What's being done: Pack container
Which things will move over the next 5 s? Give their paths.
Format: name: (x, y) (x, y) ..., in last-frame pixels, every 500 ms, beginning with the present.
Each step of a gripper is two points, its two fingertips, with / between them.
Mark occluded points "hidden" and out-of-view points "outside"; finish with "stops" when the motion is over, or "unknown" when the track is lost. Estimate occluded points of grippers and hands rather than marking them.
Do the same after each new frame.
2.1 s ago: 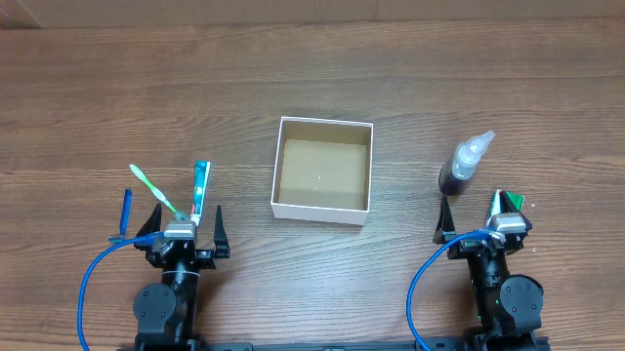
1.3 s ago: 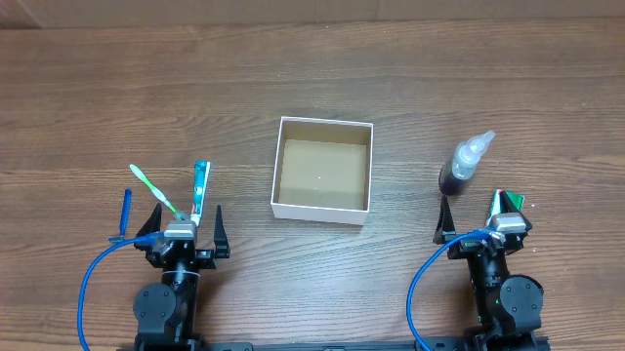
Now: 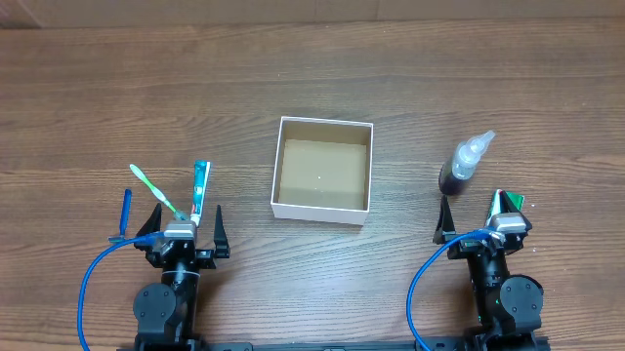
robot's left gripper: (163, 206)/(217, 208) (169, 204)/(223, 209) (147, 174)/(209, 178) (159, 165)/(218, 169) stops
robot's right gripper: (444, 200)/(498, 195) (444, 198)/(498, 194) (467, 164)/(527, 166) (470, 142)/(521, 156) (477, 151)/(528, 166) (470, 134)/(521, 147) (455, 143)/(504, 154) (451, 149)/(495, 159) (457, 156)/(478, 161) (422, 122)/(445, 121) (311, 133)/(333, 133)

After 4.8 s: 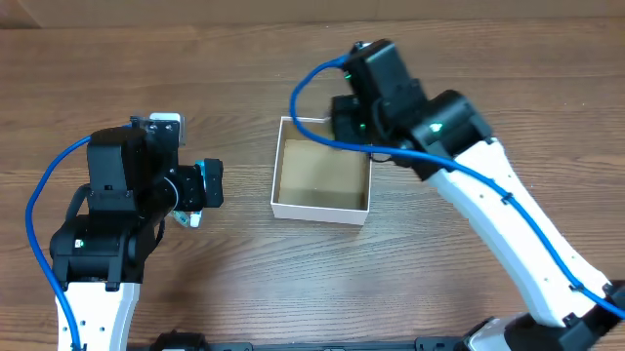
green soap packet: hidden (505, 213) (505, 213) (505, 213) (505, 213) (505, 213) (504, 213) (514, 157) (394, 155) (344, 166) (332, 180)
robot's right gripper: (337, 119)/(360, 115) (302, 138)/(322, 138) (303, 133)/(350, 133) (515, 159)/(559, 195) (477, 200)/(517, 222) (476, 215)/(519, 233) (489, 213)/(514, 223) (495, 150)/(518, 157) (342, 146)/(365, 141) (330, 151)/(368, 143) (469, 128)/(517, 146)

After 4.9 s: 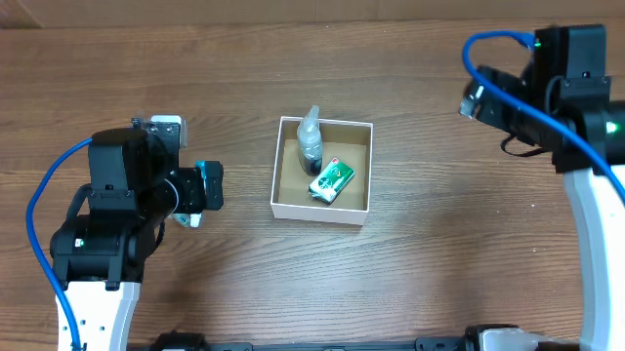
teal toothpaste tube: (199, 193) (199, 193) (199, 193) (200, 193) (272, 172) (331, 158) (342, 167) (352, 177) (358, 182) stops
green toothbrush: (160, 195) (160, 195) (160, 195) (160, 195) (160, 195) (160, 195) (160, 195) (160, 195) (162, 194) (162, 187) (296, 154)
robot's left gripper: (163, 169)/(220, 170) (153, 183)/(211, 177) (176, 196)/(221, 186) (197, 195)/(205, 194) (223, 113)/(223, 113) (333, 161)/(338, 164) (133, 120)/(197, 100) (147, 214)/(182, 182) (151, 208)/(186, 181) (169, 200)/(170, 199) (312, 118)/(314, 119)
robot's right gripper: (467, 100)/(520, 117) (465, 185)/(518, 202) (460, 185)/(511, 202) stops

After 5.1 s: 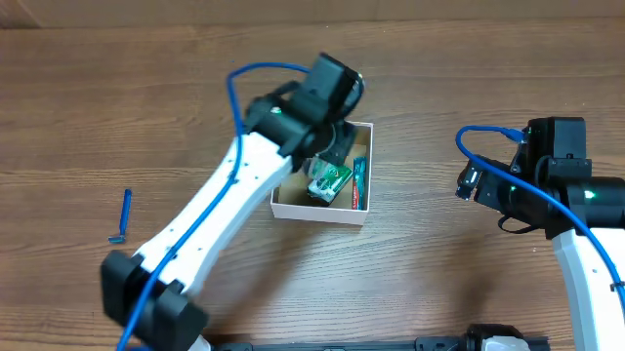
green toothbrush: (329, 146) (341, 170) (349, 175) stops
blue razor: (123, 217) (123, 217) (123, 217) (123, 217) (128, 217) (136, 215) hidden hidden (343, 193) stops
robot's left gripper: (332, 136)/(333, 137) (318, 162)/(337, 173) (70, 158)/(122, 134) (97, 226)/(135, 203) (126, 211)/(135, 205) (136, 209)/(136, 209) (292, 135)/(292, 135) (313, 158)/(335, 175) (157, 99)/(216, 92) (129, 128)/(185, 112) (132, 234)/(192, 224)
robot's right gripper: (460, 185)/(511, 201) (460, 185)/(511, 201) (460, 184)/(511, 200) (460, 184)/(511, 200) (460, 184)/(511, 200) (460, 184)/(511, 200) (460, 184)/(511, 200) (460, 184)/(511, 200) (420, 147)/(472, 148) (426, 127)/(479, 134) (469, 226)/(524, 231)

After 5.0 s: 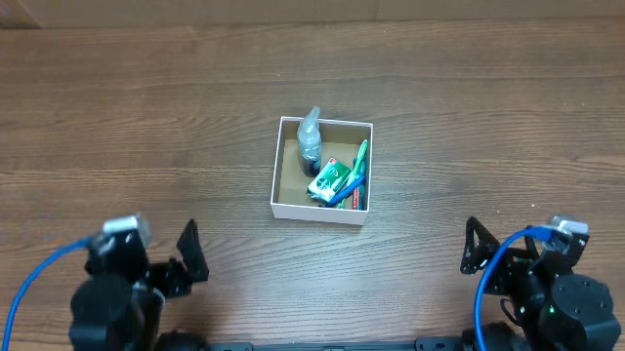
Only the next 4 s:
robot's left gripper: (132, 234)/(192, 224) (137, 268)/(196, 257) (138, 268)/(196, 257) (138, 268)/(196, 257) (138, 268)/(196, 257) (155, 236)/(209, 231) (168, 204)/(222, 210) stops
robot's right gripper: (469, 226)/(524, 231) (466, 237)/(521, 242) (463, 234)/(515, 238) (441, 201)/(497, 194) stops

